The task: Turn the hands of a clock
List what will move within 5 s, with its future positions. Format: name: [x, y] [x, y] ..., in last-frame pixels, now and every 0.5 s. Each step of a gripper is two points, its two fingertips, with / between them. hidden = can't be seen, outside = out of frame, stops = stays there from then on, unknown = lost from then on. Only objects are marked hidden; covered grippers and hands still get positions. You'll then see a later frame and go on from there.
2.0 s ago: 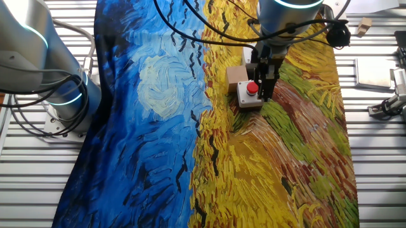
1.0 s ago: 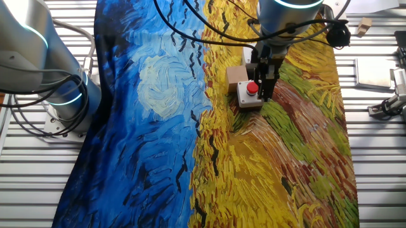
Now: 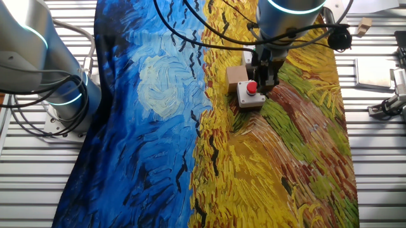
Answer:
gripper: [258, 74]/[260, 90] [259, 82]/[259, 83] [259, 82]/[259, 82] [259, 82]/[259, 82] [259, 82]/[259, 82] [259, 82]/[259, 82] [259, 82]/[259, 82] [259, 82]/[259, 82] [259, 82]/[259, 82] [260, 83]/[260, 83] [288, 85]/[288, 85]

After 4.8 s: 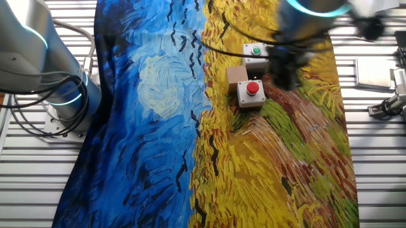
gripper: [276, 84]/[276, 84] [293, 85]/[293, 85] [292, 85]/[292, 85] [293, 81]/[293, 81] [297, 62]/[297, 62] [295, 54]/[295, 54] [294, 54]/[294, 54] [293, 51]/[293, 51] [287, 49]/[287, 49] [285, 45]/[285, 45] [284, 45]/[284, 45]

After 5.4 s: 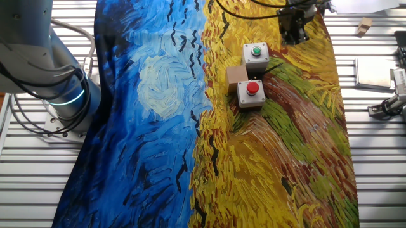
gripper: [284, 45]/[284, 45] [282, 48]/[282, 48] [281, 50]/[281, 50] [281, 51]/[281, 51] [280, 51]/[280, 51] [277, 55]/[277, 55] [276, 60]/[276, 60] [277, 70]/[277, 70] [280, 70]/[280, 70] [281, 63]/[281, 63] [279, 62]/[279, 62]

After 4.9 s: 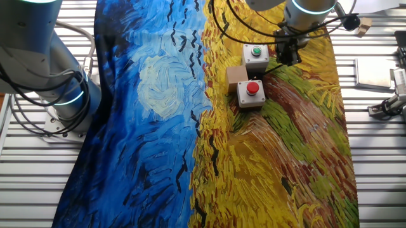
thin black clock hand: [270, 71] [270, 71] [270, 71] [270, 72] [270, 73] [270, 73] [270, 73] [270, 74] [271, 75] [271, 77] [271, 80]
gripper: [279, 62]/[279, 62] [279, 63]/[279, 63] [279, 63]/[279, 63] [280, 66]/[280, 66] [280, 71]/[280, 71] [282, 71]/[282, 71] [283, 63]/[283, 63] [282, 66]/[282, 66] [281, 74]/[281, 74] [282, 77]/[282, 77] [281, 79]/[281, 79]

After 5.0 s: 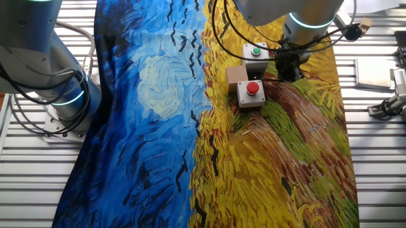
thin black clock hand: [271, 80] [271, 82] [271, 84] [271, 84] [271, 84] [271, 86] stops
gripper: [281, 79]/[281, 79] [281, 82]/[281, 82] [280, 84]/[280, 84] [280, 84]/[280, 84] [280, 84]/[280, 84] [280, 86]/[280, 86] [280, 91]/[280, 91] [283, 87]/[283, 87] [284, 84]/[284, 84] [283, 89]/[283, 89] [282, 92]/[282, 92]

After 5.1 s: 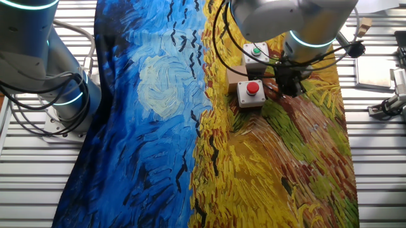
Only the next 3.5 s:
gripper: [282, 93]/[282, 93] [282, 94]/[282, 94] [285, 89]/[285, 89] [287, 85]/[287, 85] [287, 86]/[287, 86] [292, 112]/[292, 112] [294, 124]/[294, 124] [306, 135]/[306, 135]

